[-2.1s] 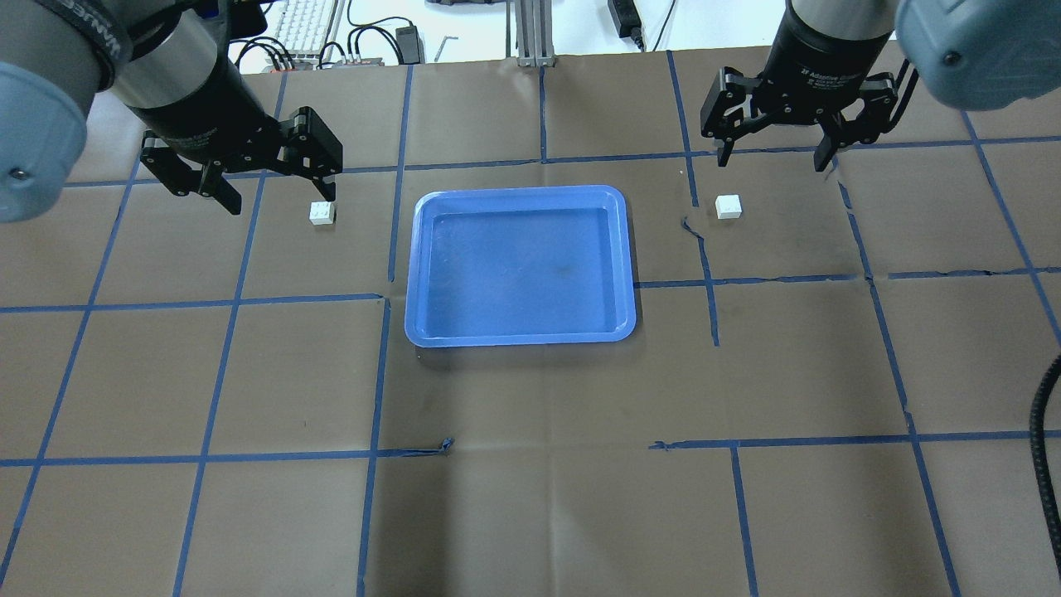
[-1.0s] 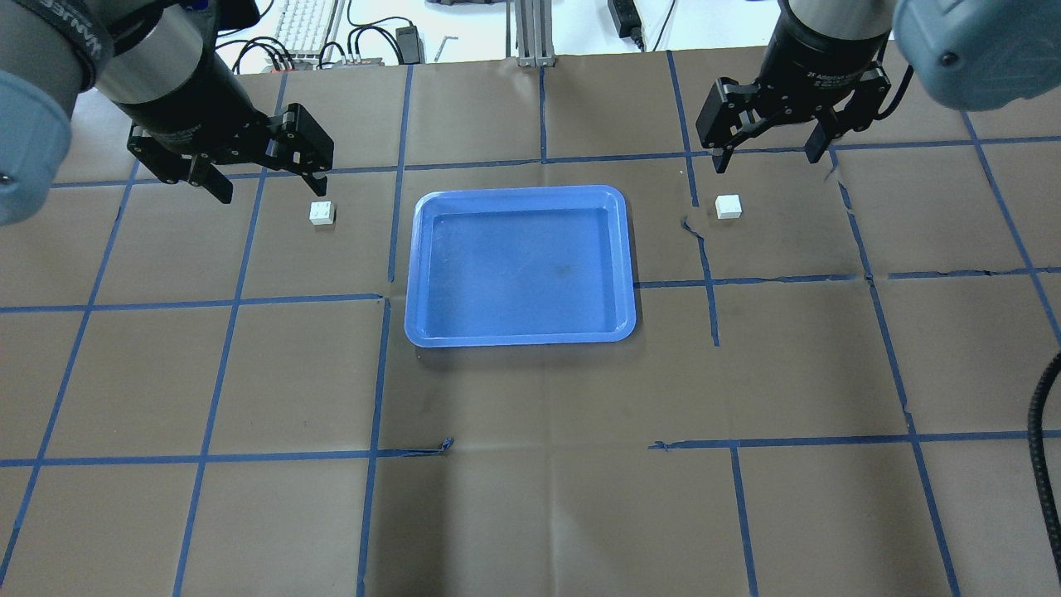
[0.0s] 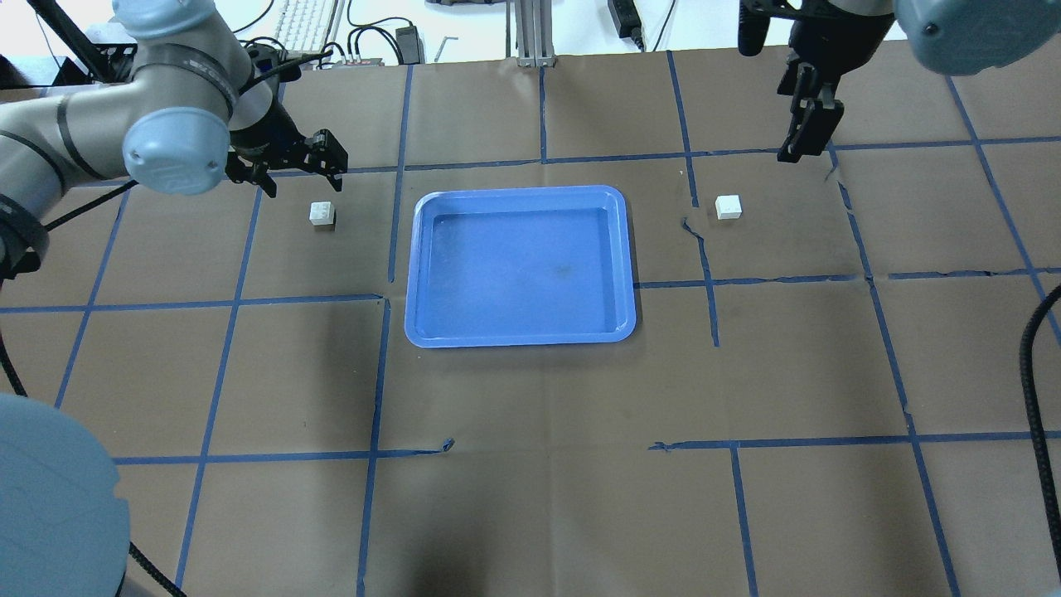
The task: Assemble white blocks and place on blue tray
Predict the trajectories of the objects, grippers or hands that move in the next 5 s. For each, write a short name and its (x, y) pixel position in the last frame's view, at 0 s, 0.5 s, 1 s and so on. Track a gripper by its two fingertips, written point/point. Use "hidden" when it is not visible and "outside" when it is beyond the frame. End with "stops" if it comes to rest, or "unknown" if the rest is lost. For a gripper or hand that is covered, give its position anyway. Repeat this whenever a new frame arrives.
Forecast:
small white block: (322, 212) (322, 212) (322, 212) (322, 212) (332, 210) (373, 201) hidden hidden (512, 274) (511, 284) (511, 284)
small white block: (728, 207) (728, 207) (728, 207) (728, 207) (728, 207) (728, 207) (728, 207) (730, 202) (734, 193) (747, 167) (738, 190)
robot's left gripper: (276, 193)/(337, 188) (289, 223)/(343, 220) (297, 221)/(346, 219) (308, 219)/(341, 217) (317, 214)/(337, 214) (389, 206)/(408, 212) (467, 241)/(480, 257) (505, 264)/(509, 284) (512, 272)/(512, 293) (512, 275)/(512, 303) (506, 245)/(507, 298)
robot's right gripper: (785, 157)/(785, 96) (804, 137)/(790, 80) (782, 150)/(767, 98) (765, 175)/(749, 127) (745, 214)/(730, 168) (743, 226)/(730, 180) (740, 235)/(728, 192) (733, 220)/(728, 201) (738, 202)/(734, 184) (749, 179)/(746, 160) (737, 204)/(734, 183)

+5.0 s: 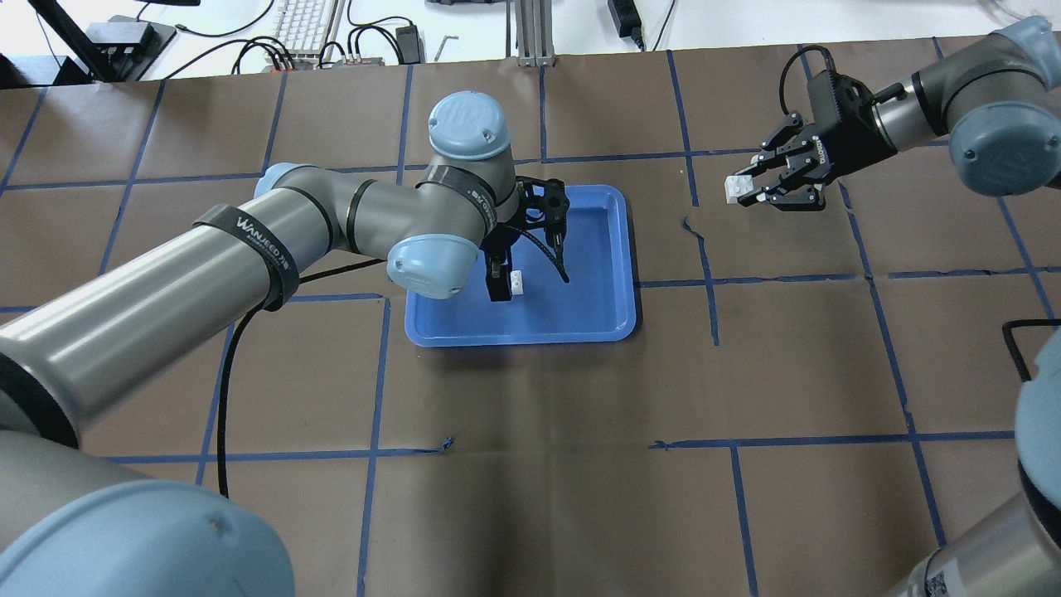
small white block: (739, 189) (679, 211) (620, 233) (563, 256) (550, 266) (538, 275) stops
robot's left gripper: (507, 246)/(507, 299) (469, 220)/(470, 280) (402, 208)/(406, 277) (313, 215)/(358, 274) (275, 217)/(362, 235) (259, 221)/(351, 216) (249, 210)/(339, 203) stops
robot's right gripper: (738, 203)/(735, 182) (685, 230)/(682, 210) (606, 242)/(605, 221) (561, 268)/(561, 248) (552, 278)/(552, 258) (539, 286)/(539, 266) stops

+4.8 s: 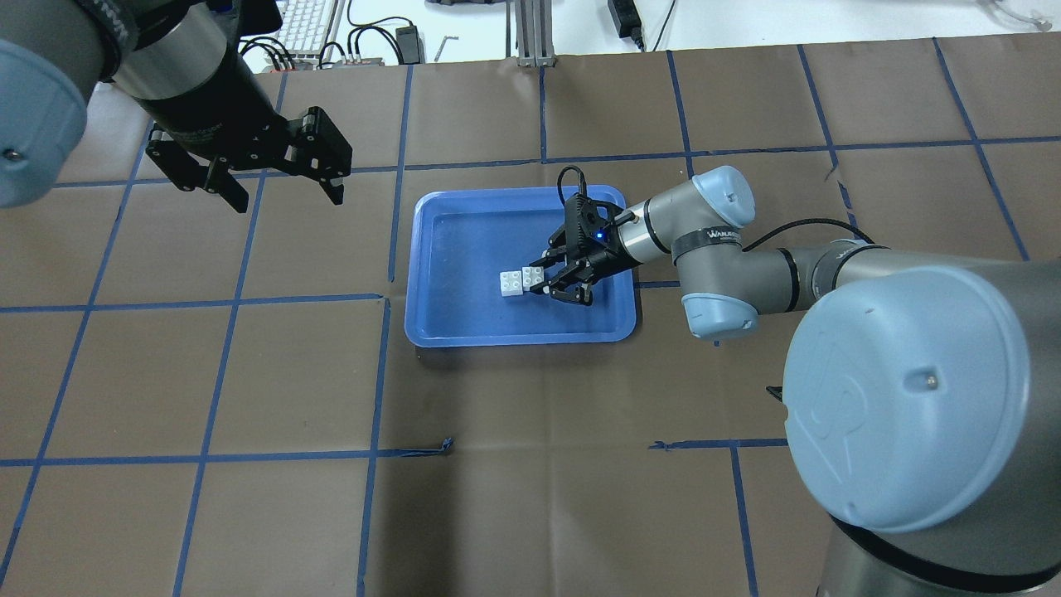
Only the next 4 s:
robot's right gripper: (535, 289)/(535, 269) (535, 288)/(535, 269) (535, 289)/(535, 268) (532, 292)/(533, 261) (535, 270)/(544, 223) (554, 235)/(578, 196) (615, 212)/(658, 181) (683, 194)/(754, 178) (710, 179)/(796, 171)

